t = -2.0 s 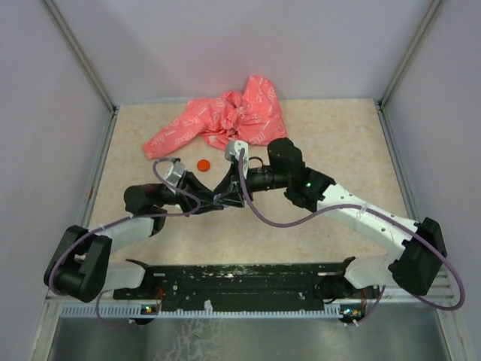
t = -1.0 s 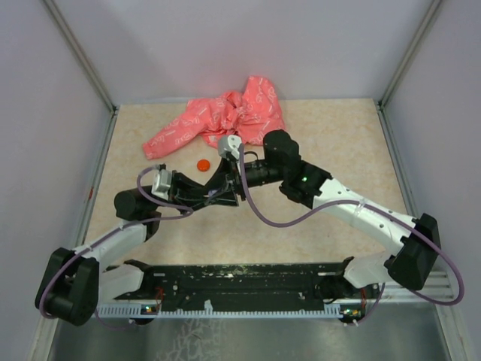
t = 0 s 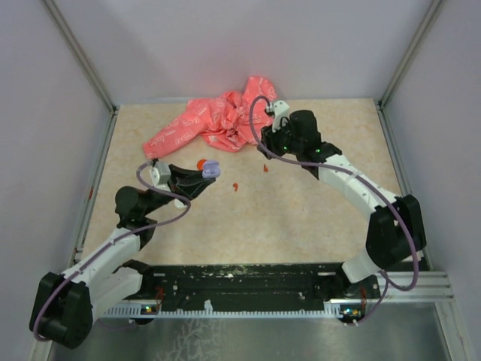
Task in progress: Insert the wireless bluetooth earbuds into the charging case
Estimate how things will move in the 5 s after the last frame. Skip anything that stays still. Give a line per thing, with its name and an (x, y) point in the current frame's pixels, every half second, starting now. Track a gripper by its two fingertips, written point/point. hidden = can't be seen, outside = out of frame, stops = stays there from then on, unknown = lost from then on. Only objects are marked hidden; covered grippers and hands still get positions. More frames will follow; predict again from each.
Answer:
purple earbud: hidden hidden hidden hidden hidden hidden hidden hidden (265, 154) (257, 156) (238, 168)
robot's right gripper: (258, 147)/(266, 142) (274, 155)/(279, 152) (275, 150)/(281, 148) (276, 154)/(281, 151) (273, 151)/(277, 149) (273, 154)/(277, 152) (275, 156)/(278, 155) (275, 165)/(278, 163) (265, 147)/(268, 145) (255, 151)/(257, 148) (232, 164)/(233, 160)

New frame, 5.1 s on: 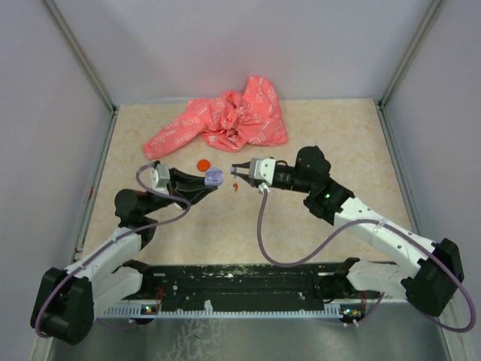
purple earbud: (234, 171) (223, 172) (219, 174) (215, 176) (214, 177) stops
robot's right gripper: (231, 170)/(231, 166) (220, 172)/(221, 168) (214, 174)/(215, 169) (213, 177)/(214, 173) (211, 178)/(212, 174) (212, 180)/(212, 176) (213, 183)/(213, 179) (214, 190)/(215, 180) (214, 195)/(216, 176) (213, 190)/(219, 170) (210, 187)/(218, 170)

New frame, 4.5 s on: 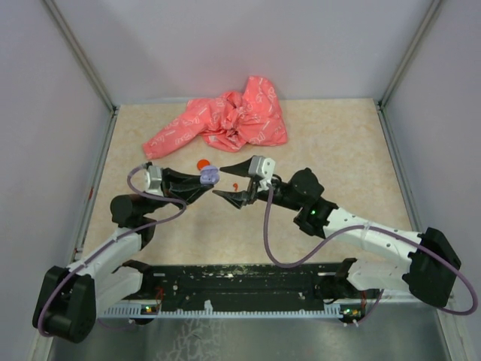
purple charging case: (210, 175) (209, 175) (208, 175) (209, 176) (211, 181) (212, 184) (212, 186) (212, 175) (206, 181) (205, 188) (202, 194)
robot's left gripper: (211, 178)/(212, 182) (211, 178)/(212, 182) (211, 178)/(212, 182) (211, 180)/(212, 184) (213, 184)/(214, 189) (213, 188)/(214, 192) (214, 185)/(214, 189) (212, 173)/(214, 176) (206, 185)/(208, 186) (205, 193)/(208, 192) (198, 200)/(205, 198)
robot's right gripper: (213, 189)/(219, 169) (210, 187)/(218, 169) (213, 180)/(223, 164) (220, 177)/(231, 161) (223, 184)/(230, 166) (213, 195)/(214, 179) (215, 195)/(214, 178) (228, 187)/(234, 170) (246, 196)/(257, 183) (255, 202)/(267, 190) (255, 204)/(267, 191)

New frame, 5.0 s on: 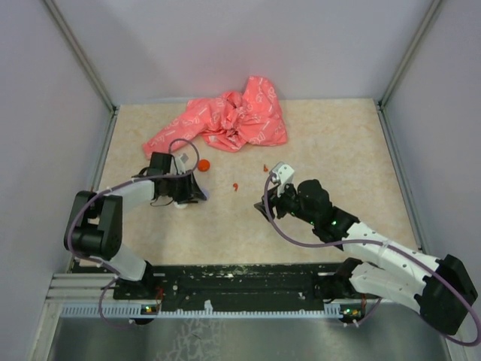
orange charging case: (203, 165) (203, 165) (203, 165) (203, 165) (201, 166) (200, 167) (202, 166) (209, 158) (221, 156) (227, 160) (226, 162)
robot's left gripper: (198, 200)/(205, 198) (185, 191)/(202, 187) (189, 168)/(208, 164) (192, 167)/(209, 164) (193, 169)/(207, 166) (193, 169)/(204, 166) (192, 174)/(204, 173) (200, 158)/(211, 162) (217, 149)/(226, 160) (226, 158)/(234, 171) (227, 159)/(234, 173)
robot's right gripper: (255, 204)/(267, 191) (257, 207)/(269, 195) (258, 207)/(270, 195) (258, 207)/(271, 194) (258, 207)/(271, 195) (258, 208)/(270, 195) (257, 210)/(273, 198) (249, 202)/(269, 191) (243, 167)/(262, 157) (230, 163)/(244, 155) (225, 169)/(232, 165)

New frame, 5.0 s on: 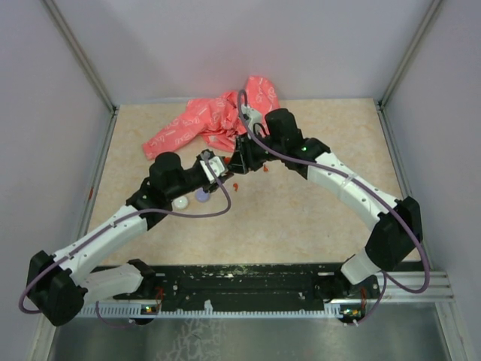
robot's left gripper: (227, 160)/(234, 173) (221, 157)/(230, 173) (212, 154)/(224, 173) (220, 161)/(227, 180) (217, 158)/(227, 177) (217, 159)/(227, 178) (215, 159)/(226, 176) (224, 162)/(231, 175) (224, 162)/(229, 172) (225, 163)/(228, 170) (221, 167)/(222, 169)
robot's right gripper: (226, 169)/(232, 166) (226, 167)/(229, 165) (231, 162)/(234, 159) (232, 165)/(234, 161) (231, 166)/(234, 163) (230, 163)/(233, 161) (226, 167)/(229, 167) (224, 166)/(227, 167) (224, 168)/(227, 170) (224, 166)/(228, 169) (230, 158)/(239, 164)

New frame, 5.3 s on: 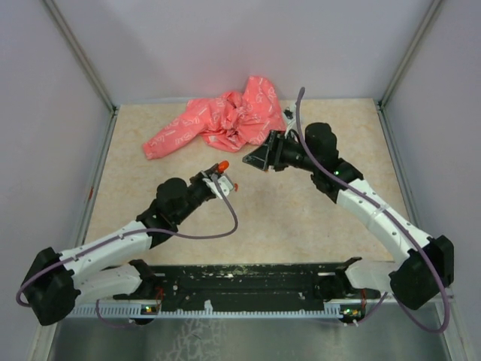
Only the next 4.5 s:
orange charging case: (222, 166) (228, 168) (236, 175) (237, 176) (237, 176) (238, 177) (238, 183) stops
robot's left gripper: (220, 167)/(222, 169) (227, 169)/(229, 172) (235, 175)/(236, 179) (235, 178)/(236, 181) (235, 179)/(236, 183) (236, 176)/(238, 189) (238, 181)/(239, 193) (238, 181)/(240, 192) (239, 180)/(240, 190) (240, 180)/(240, 188)
robot's right gripper: (244, 159)/(254, 157) (247, 174)/(254, 162) (244, 183)/(246, 166) (242, 186)/(241, 175) (240, 185)/(239, 179) (243, 181)/(243, 175) (243, 191)/(242, 185) (245, 188)/(245, 182) stops

